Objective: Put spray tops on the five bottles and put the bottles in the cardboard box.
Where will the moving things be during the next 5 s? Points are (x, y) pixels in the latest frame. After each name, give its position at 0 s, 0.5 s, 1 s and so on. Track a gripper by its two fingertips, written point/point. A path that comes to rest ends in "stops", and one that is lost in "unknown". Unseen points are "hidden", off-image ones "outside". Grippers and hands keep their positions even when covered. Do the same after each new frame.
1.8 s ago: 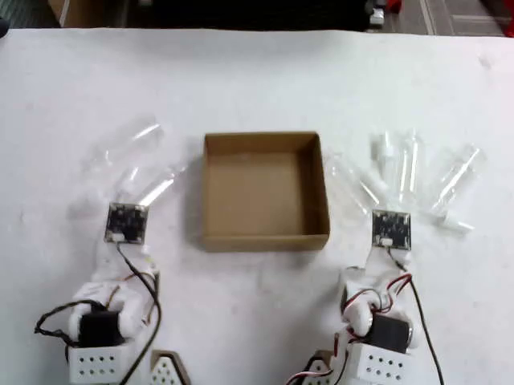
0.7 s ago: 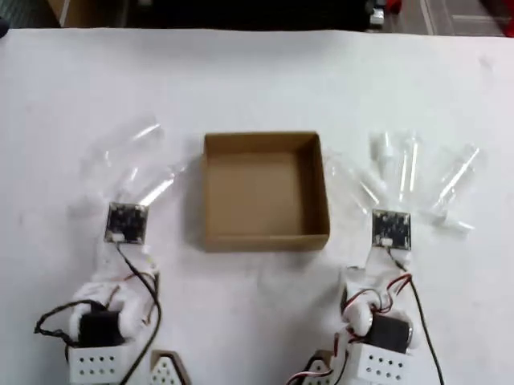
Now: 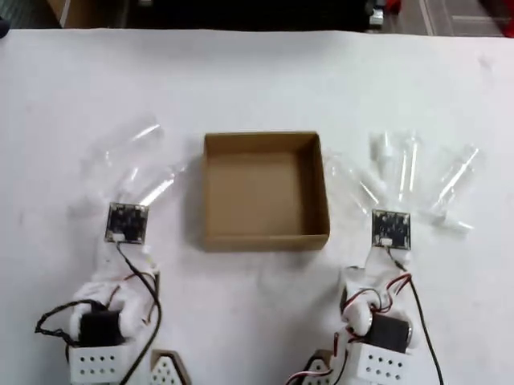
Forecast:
left gripper: (133, 239)/(140, 240) (133, 239)/(140, 240) (133, 239)/(140, 240) (133, 239)/(140, 240) (133, 239)/(140, 240) (133, 239)/(140, 240) (133, 239)/(139, 240) (123, 232)/(130, 233) (127, 211)/(135, 213) (136, 171)/(143, 174) (152, 169)/(167, 174)
right gripper: (372, 261)/(378, 261) (372, 261)/(378, 261) (372, 261)/(378, 261) (367, 254)/(374, 255) (361, 225)/(367, 227) (413, 222)/(419, 226) stops

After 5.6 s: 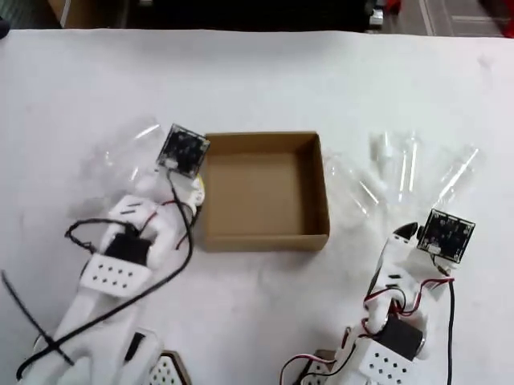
cardboard box: (265, 192) (265, 192) (265, 192) (265, 192) (265, 192) (265, 192) (265, 192) (261, 194) (258, 197) (256, 199) (255, 199)
clear plastic bottle: (351, 187) (351, 187) (351, 187) (351, 187) (351, 187) (351, 187) (351, 187) (351, 187) (351, 187) (350, 186) (353, 175)
left gripper: (171, 167)/(197, 175) (159, 162)/(185, 168) (149, 159)/(176, 162) (150, 160)/(176, 163) (151, 162)/(177, 166) (148, 160)/(175, 163) stops
right gripper: (417, 222)/(422, 226) (381, 228)/(388, 229) (351, 222)/(358, 221) (344, 175)/(353, 174) (345, 152)/(355, 150) (333, 150)/(353, 146) (325, 155)/(348, 150) (318, 156)/(342, 152) (316, 160)/(340, 155) (318, 164)/(337, 160) (329, 149)/(347, 144)

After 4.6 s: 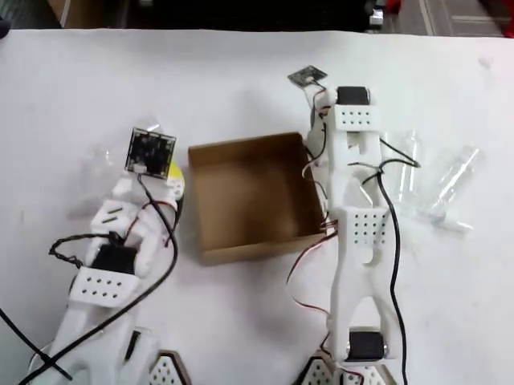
clear plastic bottle: (349, 186) (354, 172) (349, 159) (317, 166) hidden hidden (227, 205) (227, 205) (226, 205) stops
left gripper: (146, 157)/(173, 160) (146, 157)/(173, 160) (185, 171)/(215, 184) (212, 182)/(246, 201) (222, 188)/(258, 209) (202, 180)/(237, 197) (167, 167)/(199, 174) (136, 156)/(159, 158) (106, 147)/(116, 147) (98, 143)/(103, 143) (100, 143)/(106, 143)
right gripper: (318, 165)/(337, 160) (332, 145)/(349, 140) (341, 130)/(358, 125) (305, 122)/(322, 118) (248, 145)/(262, 139) (236, 158)/(248, 152) (253, 155)/(265, 149) (247, 172)/(261, 165) (227, 205)/(241, 195) (223, 212)/(238, 202) (238, 194)/(253, 185)

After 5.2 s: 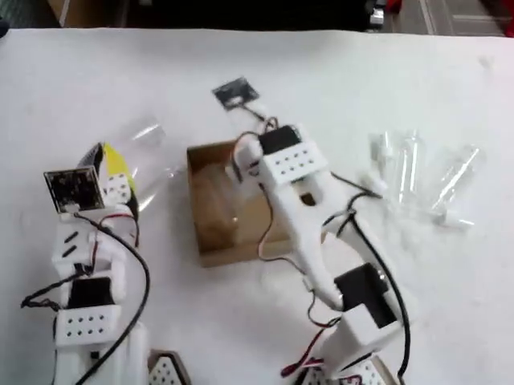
clear plastic bottle: (222, 201) (222, 201) (222, 201) (233, 182) (244, 163) (221, 175) (203, 192) (213, 199) (238, 173) (257, 164) (232, 160)
left gripper: (100, 143)/(105, 143) (100, 143)/(106, 143) (115, 141)/(120, 142) (140, 142)/(151, 145) (165, 143)/(182, 147) (182, 148)/(206, 152) (182, 148)/(206, 152) (182, 148)/(207, 152) (176, 147)/(198, 151) (143, 143)/(153, 144) (126, 144)/(135, 144)
right gripper: (246, 184)/(262, 176) (225, 217)/(245, 205) (226, 233)/(246, 224) (239, 219)/(257, 209) (251, 204)/(269, 195) (233, 216)/(250, 205) (221, 230)/(235, 216) (237, 232)/(249, 218) (255, 209)/(270, 197) (271, 196)/(287, 186) (240, 175)/(256, 166)

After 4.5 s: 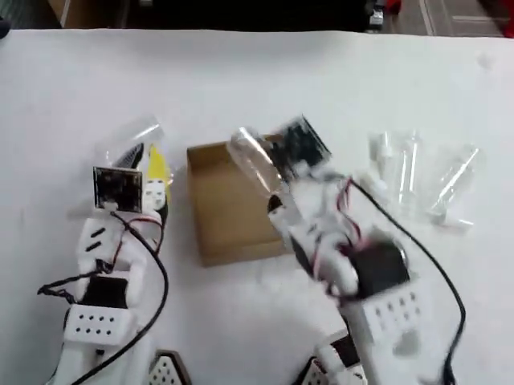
cardboard box: (255, 199) (249, 196) (244, 194) (243, 193) stops
clear plastic bottle: (257, 164) (232, 160) (218, 157) (222, 156) (227, 160) (235, 174) (247, 188) (243, 187) (243, 187) (245, 183) (236, 188)
left gripper: (143, 143)/(153, 144) (126, 144)/(135, 144) (116, 144)/(124, 144) (116, 144)/(124, 144) (116, 144)/(124, 144) (116, 144)/(124, 145) (117, 144)/(125, 145) (117, 144)/(125, 145) (117, 144)/(125, 145) (117, 144)/(125, 145) (133, 147)/(146, 148)
right gripper: (271, 196)/(287, 186) (240, 175)/(256, 166) (220, 161)/(237, 152) (219, 159)/(237, 149) (218, 157)/(238, 147) (232, 164)/(253, 155) (280, 201)/(301, 193) (273, 216)/(295, 207) (263, 218)/(283, 205) (262, 217)/(278, 205) (252, 221)/(267, 209)

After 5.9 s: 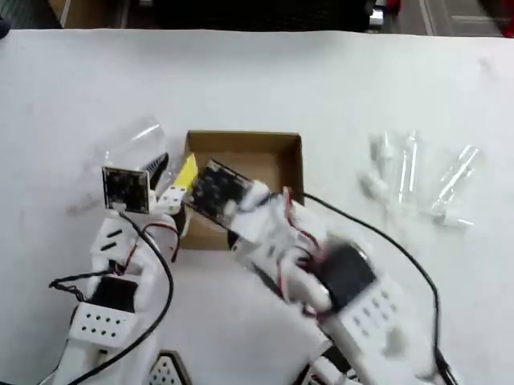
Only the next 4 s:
clear plastic bottle: (217, 201) (215, 191) (222, 148) (213, 148) (210, 149) stops
left gripper: (167, 153)/(194, 154) (167, 153)/(194, 154) (127, 151)/(149, 149) (123, 150)/(137, 148) stops
right gripper: (229, 230)/(242, 217) (225, 210)/(239, 197) (227, 156)/(242, 145) (210, 140)/(226, 131) (202, 140)/(218, 130) (200, 143)/(217, 133) (203, 138)/(224, 127) (254, 135)/(276, 126) (337, 164)/(360, 161)

